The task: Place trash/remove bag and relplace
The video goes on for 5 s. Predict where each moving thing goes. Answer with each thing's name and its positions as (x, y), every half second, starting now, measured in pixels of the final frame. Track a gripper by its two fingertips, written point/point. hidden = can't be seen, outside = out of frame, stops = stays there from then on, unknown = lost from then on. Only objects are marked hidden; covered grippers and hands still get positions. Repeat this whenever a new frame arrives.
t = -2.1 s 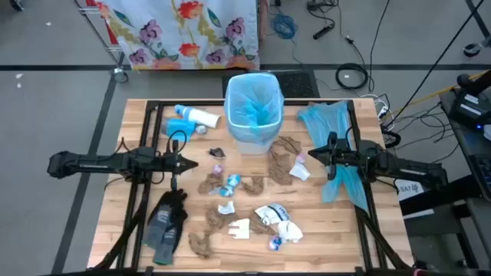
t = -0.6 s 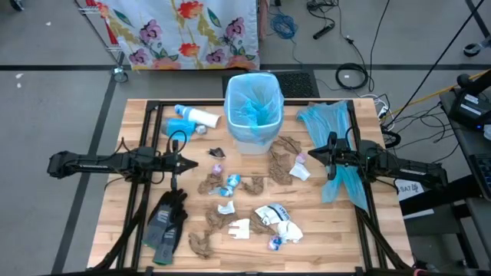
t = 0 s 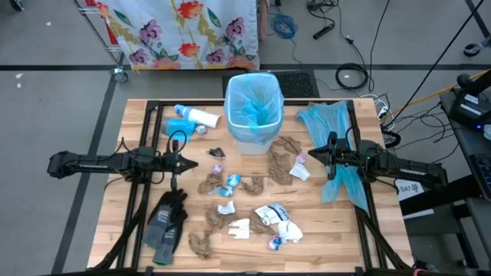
white paper scrap: (300, 172) (300, 172) (300, 172) (300, 171) (299, 171) (296, 175) (289, 188) (285, 197) (282, 199) (282, 201) (280, 204)
robot's left gripper: (199, 165)/(199, 167) (199, 165)/(199, 167) (199, 165)/(199, 167) (199, 165)/(199, 167) (199, 165)/(199, 166) (199, 165)/(199, 166) (198, 158)/(198, 159) (194, 154)/(194, 154) stops
robot's right gripper: (308, 152)/(308, 152) (303, 155)/(303, 155) (312, 135)/(312, 135) (318, 145)/(318, 145) (310, 176)/(310, 176) (306, 169)/(308, 168) (303, 168)/(308, 164) (298, 174)/(303, 170) (292, 189)/(296, 184) (291, 196)/(289, 189) (287, 201)/(286, 195)

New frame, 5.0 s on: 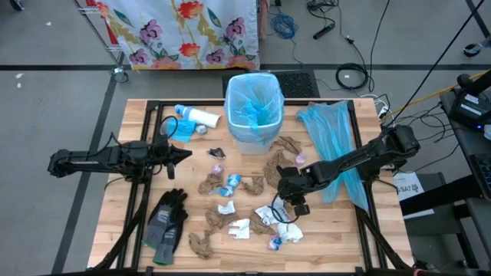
white paper scrap: (280, 204) (286, 183) (275, 150) (260, 113) (253, 94) (257, 99) stops
robot's left gripper: (193, 154)/(193, 154) (193, 153)/(193, 153) (191, 152)/(191, 152) (187, 147)/(187, 148) (184, 148)/(184, 148) stops
robot's right gripper: (287, 201)/(286, 195) (292, 188)/(292, 188) (290, 147)/(290, 147) (266, 112)/(266, 112) (255, 96)/(256, 96) (263, 101)/(268, 98) (295, 129)/(302, 126) (310, 163)/(317, 162) (300, 158)/(307, 157) (296, 158)/(305, 156) (295, 160)/(298, 160)

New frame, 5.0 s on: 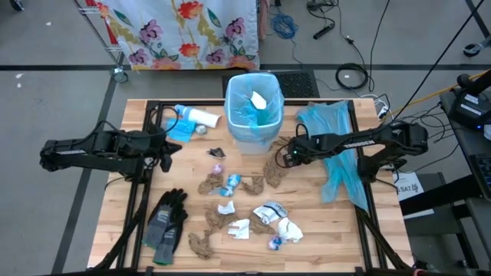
pink crumpled ball: hidden hidden (306, 127) (270, 98) (248, 99) (245, 108) stops
large crumpled brown paper: (276, 169) (276, 169) (276, 169) (276, 169) (276, 169) (276, 169) (276, 169) (276, 169) (277, 169) (288, 169) (293, 146)
robot's right gripper: (295, 161)/(299, 159) (308, 160)/(308, 160) (312, 119)/(312, 119) (269, 89)/(269, 89) (251, 91)/(255, 87) (293, 106)/(299, 101) (297, 149)/(303, 144) (284, 164)/(288, 158) (278, 168)/(281, 164) (294, 165)/(294, 165) (298, 138)/(298, 138)

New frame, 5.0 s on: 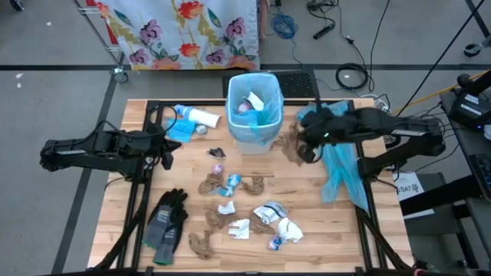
large crumpled brown paper: (294, 145) (278, 131) (263, 118) (251, 107) stops
robot's left gripper: (183, 145)/(183, 145) (183, 145)/(183, 145) (183, 145)/(183, 145) (183, 145)/(183, 145) (183, 145)/(183, 145) (182, 143)/(182, 143) (185, 141)/(185, 142) (190, 144)/(191, 145) (200, 144)/(203, 149) (198, 136)/(202, 139) (197, 126)/(202, 130)
robot's right gripper: (297, 135)/(297, 135) (268, 90)/(268, 90) (256, 96)/(259, 94) (270, 96)/(276, 90) (308, 123)/(315, 119) (293, 154)/(301, 151) (278, 182)/(287, 181) (275, 187)/(283, 186) (281, 185)/(290, 183) (290, 184)/(298, 181) (287, 187)/(296, 184)

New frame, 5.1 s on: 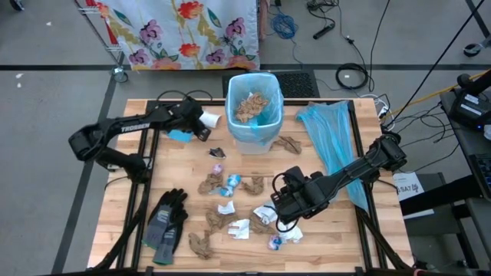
grey-blue crumpled ball: hidden hidden hidden hidden (216, 105) (241, 95) (248, 110) stops
robot's left gripper: (199, 125)/(203, 128) (199, 130)/(204, 133) (200, 140)/(200, 140) (196, 140)/(196, 140) (213, 95)/(213, 95) (241, 93)/(244, 96) (231, 100)/(234, 107) (200, 131)/(204, 138) (201, 163)/(204, 169) (205, 172)/(209, 178) (212, 182)/(214, 187)
robot's right gripper: (287, 188)/(295, 184) (287, 190)/(295, 186) (287, 189)/(295, 186) (286, 187)/(294, 183) (286, 185)/(294, 182) (285, 185)/(293, 181) (289, 189)/(297, 186) (277, 196)/(282, 193) (276, 185)/(280, 180) (279, 188)/(283, 182) (282, 193)/(285, 187)

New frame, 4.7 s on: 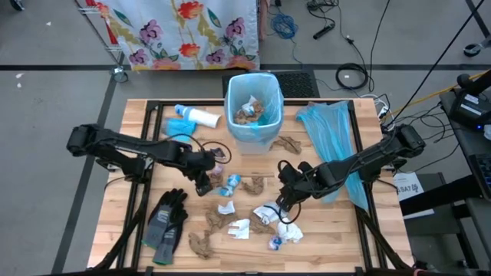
small crumpled brown paper: (209, 185) (213, 185) (218, 179) (229, 140) (244, 105) (249, 109) stops
robot's left gripper: (206, 178)/(209, 184) (216, 185)/(216, 186) (218, 173)/(218, 173) (225, 136)/(225, 136) (243, 91)/(244, 92) (242, 87)/(245, 94) (207, 114)/(210, 121) (208, 137)/(208, 145) (208, 146)/(208, 153) (208, 148)/(209, 155) (207, 144)/(210, 153)
robot's right gripper: (281, 190)/(284, 184) (284, 195)/(288, 189) (290, 194)/(294, 189) (281, 199)/(283, 195) (286, 185)/(287, 182) (285, 180)/(286, 178) (284, 176)/(286, 175) stops

